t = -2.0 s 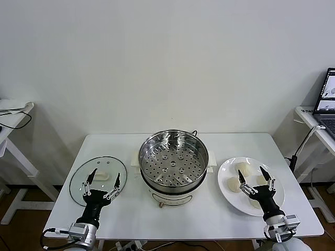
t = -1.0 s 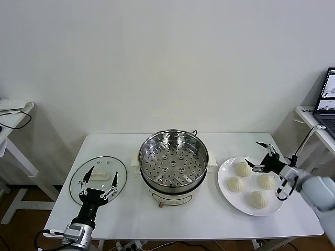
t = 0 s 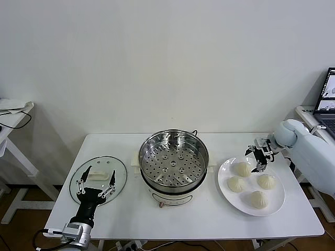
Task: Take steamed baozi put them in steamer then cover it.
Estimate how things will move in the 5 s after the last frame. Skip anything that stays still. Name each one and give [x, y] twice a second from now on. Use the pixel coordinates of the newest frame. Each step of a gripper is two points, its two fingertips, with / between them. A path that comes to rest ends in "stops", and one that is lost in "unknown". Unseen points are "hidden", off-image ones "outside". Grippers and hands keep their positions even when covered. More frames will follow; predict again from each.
white baozi: [243, 169] [243, 169] [243, 169] [243, 169] [246, 160] [227, 146] [201, 132] [184, 136] [173, 142] [172, 146] [173, 146]
robot's left gripper: [89, 166]/[114, 171] [89, 167]/[114, 171] [90, 167]/[114, 171] [90, 167]/[114, 171] [91, 166]/[116, 171] [87, 167]/[113, 172] [85, 166]/[110, 171] [81, 166]/[107, 171] stops
robot's right gripper: [248, 156]/[254, 173] [246, 160]/[252, 176] [245, 162]/[250, 177] [245, 164]/[250, 175] [246, 149]/[253, 161] [220, 127]/[233, 136] [191, 129]/[205, 133] [174, 134]/[188, 136] [169, 140]/[182, 141] [167, 143]/[185, 144] [180, 132]/[199, 138]

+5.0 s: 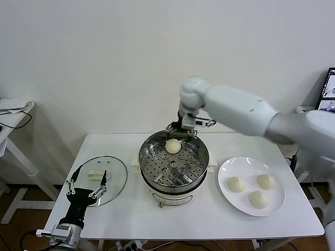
white baozi: [236, 184] [236, 184] [236, 184] [236, 184] [236, 184] [235, 184] [234, 175] [233, 164] [222, 158] [198, 157] [173, 156]
robot's left gripper: [80, 166]/[106, 170] [82, 166]/[108, 171] [85, 166]/[111, 171] [87, 166]/[112, 171] [87, 167]/[112, 172] [87, 166]/[112, 172] [86, 166]/[111, 171] [85, 165]/[111, 170] [82, 163]/[109, 168] [79, 163]/[105, 168] [77, 163]/[103, 167]
robot's right gripper: [180, 132]/[199, 138] [225, 142]/[240, 158] [239, 163]/[247, 181] [240, 172]/[246, 190] [237, 174]/[242, 192] [237, 177]/[240, 190] [241, 174]/[244, 188] [242, 157]/[245, 172] [218, 142]/[221, 157] [184, 140]/[186, 155] [165, 145]/[166, 158]

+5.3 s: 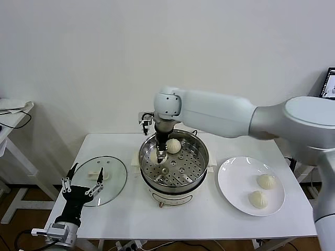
white baozi: [158, 156] [157, 160] [156, 163] stops
white baozi: [259, 199] [259, 199] [259, 199] [259, 199] [259, 199] [259, 199] [259, 199] [259, 199] [257, 192] [245, 163] [229, 139]
robot's left gripper: [76, 163]/[102, 168] [75, 164]/[101, 168] [77, 164]/[103, 169] [78, 165]/[105, 170] [80, 167]/[107, 172] [81, 167]/[107, 172] [81, 168]/[107, 173] [81, 167]/[107, 173] [81, 166]/[108, 171] [80, 165]/[107, 171] [78, 165]/[105, 170]
robot's right gripper: [160, 149]/[162, 162] [159, 151]/[161, 167] [171, 142]/[174, 160] [221, 147]/[227, 166] [253, 174]/[261, 194] [261, 184]/[269, 204] [260, 189]/[267, 208] [259, 192]/[264, 206] [261, 186]/[266, 199] [253, 151]/[261, 164] [221, 132]/[234, 142]

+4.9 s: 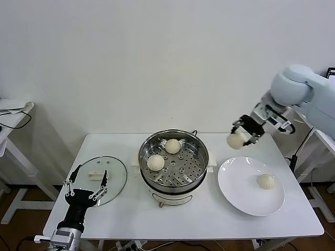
white baozi: [236, 140] [205, 141] [185, 155] [177, 169] [174, 172] [172, 176] stops
robot's right gripper: [228, 133]/[241, 144] [195, 136]/[210, 140] [177, 157]/[192, 157] [170, 169]/[185, 169] [166, 175]/[182, 175] [170, 163]/[192, 166] [220, 147]/[238, 161] [259, 158]/[272, 175] [268, 168]/[279, 185] [267, 171]/[276, 189] [266, 175]/[273, 189]

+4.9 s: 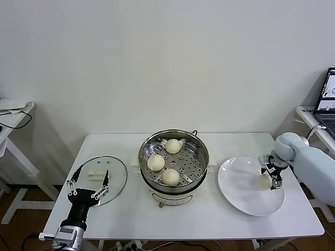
white baozi: [266, 181] [267, 180] [256, 173] [236, 163] [215, 154] [198, 151] [192, 155] [190, 159] [190, 162] stops
robot's left gripper: [81, 165]/[107, 170] [81, 165]/[107, 170] [81, 163]/[108, 169] [81, 161]/[108, 167] [79, 159]/[106, 165] [76, 160]/[103, 165] [75, 160]/[102, 165] [75, 161]/[102, 166] [76, 162]/[103, 167] [79, 161]/[106, 166] [79, 158]/[105, 163]
robot's right gripper: [265, 174]/[274, 189] [267, 174]/[274, 188] [267, 164]/[273, 178] [247, 150]/[251, 166] [219, 142]/[222, 158] [198, 142]/[201, 157] [194, 148]/[197, 162] [193, 151]/[195, 165] [190, 146]/[193, 164] [200, 129]/[200, 148] [218, 107]/[207, 125]

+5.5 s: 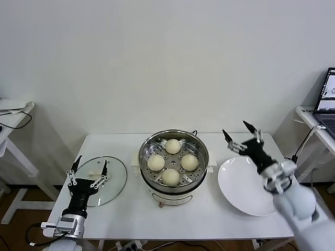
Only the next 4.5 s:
glass lid with white handle: [98, 181] [98, 181] [98, 181] [98, 181] [98, 181] [98, 181] [96, 179] [91, 176] [86, 172] [78, 165]
robot's left gripper: [80, 156]/[106, 160] [81, 162]/[106, 169] [91, 172]/[105, 183] [95, 174]/[103, 185] [94, 166]/[99, 178] [95, 161]/[100, 173] [96, 160]/[99, 169] [98, 164]/[99, 166] [87, 155]/[87, 157] [79, 139]/[81, 141]
robot's right gripper: [248, 123]/[227, 131] [262, 152]/[239, 153] [266, 158]/[243, 157] [265, 162]/[242, 160] [265, 162]/[242, 160] [265, 163]/[242, 161] [263, 165]/[240, 164] [262, 165]/[239, 164] [263, 163]/[240, 162] [265, 162]/[242, 161]

